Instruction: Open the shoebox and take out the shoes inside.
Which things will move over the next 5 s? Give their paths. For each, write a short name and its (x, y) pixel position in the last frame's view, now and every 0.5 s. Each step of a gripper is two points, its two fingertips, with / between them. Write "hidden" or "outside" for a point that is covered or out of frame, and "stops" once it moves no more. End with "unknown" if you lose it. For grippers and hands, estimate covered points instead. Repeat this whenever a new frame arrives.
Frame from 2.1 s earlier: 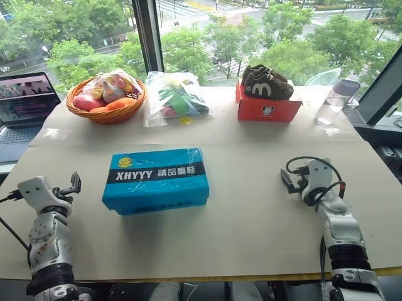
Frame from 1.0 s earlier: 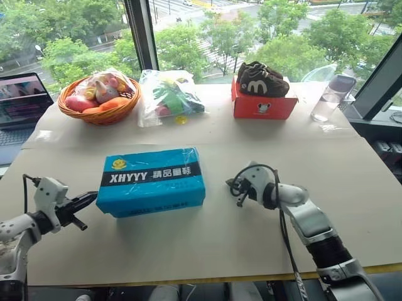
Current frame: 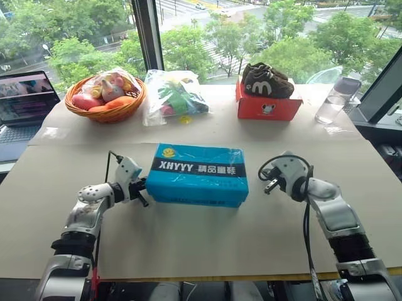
blue shoebox: (197, 176) (218, 178) (220, 175) (220, 175) (220, 177) (221, 177) (225, 175) (224, 168) (222, 163) (221, 159) (217, 157)
left gripper: (153, 181)/(151, 179) (172, 183)/(171, 181) (175, 189)/(173, 186) (166, 195)/(165, 193) (157, 204)/(156, 202) (160, 217)/(158, 215) (166, 220)/(164, 218) stops
right gripper: (261, 174)/(264, 171) (264, 173)/(266, 171) (253, 166)/(255, 162) (272, 164)/(274, 161) (294, 173)/(296, 170) (293, 212)/(294, 210) (236, 209)/(237, 207) (233, 185)/(234, 183) (226, 168)/(228, 166) (220, 150)/(222, 147) (208, 124)/(210, 122)

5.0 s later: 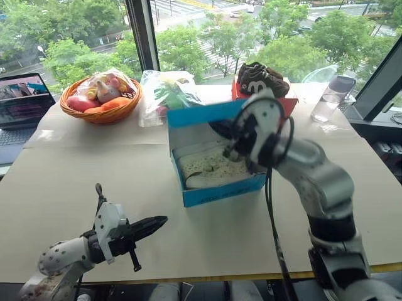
blue shoebox: (217, 157) (215, 166) (215, 166) (215, 166) (215, 166) (214, 165) (212, 161) (216, 156) (221, 165) (225, 174) (225, 174)
white sneaker: (217, 176) (217, 176) (217, 176) (217, 176) (217, 176) (216, 172) (215, 157) (217, 148) (244, 133) (271, 117) (303, 145)
white sneaker: (205, 161) (205, 161) (205, 161) (205, 161) (205, 161) (205, 161) (203, 158) (207, 154) (211, 165) (215, 176) (215, 176)
left gripper: (168, 219)/(166, 216) (170, 220)/(168, 218) (165, 204)/(163, 201) (152, 174)/(151, 172) (136, 165)/(135, 163) (138, 162)/(138, 160) (141, 166)/(140, 163) (141, 166)/(140, 164) (142, 168)/(141, 165) (143, 169)/(142, 167) (146, 169)/(144, 167)
right gripper: (208, 124)/(210, 122) (202, 107)/(204, 103) (228, 132)/(238, 121) (210, 173)/(224, 154) (211, 168)/(222, 155) (211, 163)/(218, 156) (209, 143)/(213, 140) (214, 128)/(218, 125) (245, 115)/(249, 112) (276, 103)/(280, 100) (302, 139)/(305, 135)

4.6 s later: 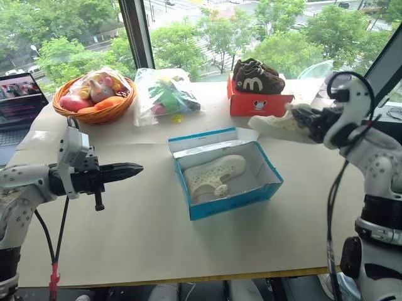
white sneaker: (288, 124) (307, 151) (320, 167) (322, 168) stops
left gripper: (144, 169)/(143, 167) (146, 169)/(145, 167) (149, 168)/(148, 166) (153, 166)/(152, 164) (165, 167)/(164, 165) (174, 170)/(172, 167) (174, 170)/(173, 167) (175, 169)/(173, 166) (175, 167)/(174, 164) stops
right gripper: (291, 112)/(294, 108) (305, 146)/(308, 141) (310, 168)/(319, 161) (302, 167)/(326, 157) (291, 146)/(314, 135) (238, 159)/(253, 142) (211, 185)/(224, 166) (210, 187)/(224, 173) (213, 178)/(222, 172) (214, 172)/(219, 169) (213, 173)/(217, 170)

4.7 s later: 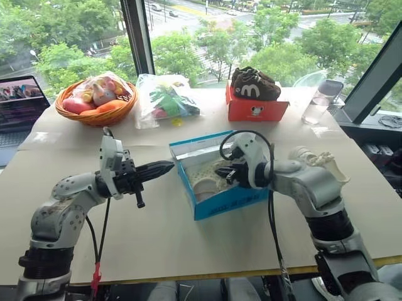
blue shoebox: (225, 175) (224, 174) (222, 172) (222, 171) (221, 172) (220, 173) (219, 174) (217, 174) (207, 173) (195, 175) (195, 175)
white sneaker: (215, 177) (213, 176) (212, 176) (212, 176) (211, 177) (210, 177) (210, 177) (208, 177) (201, 172) (204, 154) (239, 157)
right gripper: (214, 171)/(219, 169) (212, 173)/(216, 171) (209, 176)/(213, 173) (205, 185)/(209, 182) (205, 184)/(210, 176) (204, 184)/(211, 170) (205, 181)/(211, 171) (205, 177)/(208, 173) (197, 167)/(200, 165) (204, 146)/(207, 144) (240, 148)/(243, 146)

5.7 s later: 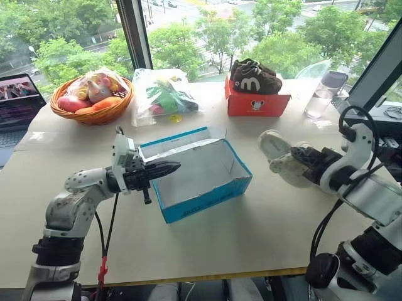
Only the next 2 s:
white sneaker: (288, 160) (301, 175) (310, 181) (312, 180) (315, 180)
left gripper: (181, 166)/(180, 163) (183, 166)/(181, 164) (180, 164)/(179, 162) (144, 166)/(142, 164) (95, 174)/(93, 172)
right gripper: (290, 151)/(293, 148) (302, 163)/(305, 159) (300, 160)/(308, 155) (283, 166)/(296, 161) (281, 186)/(289, 182)

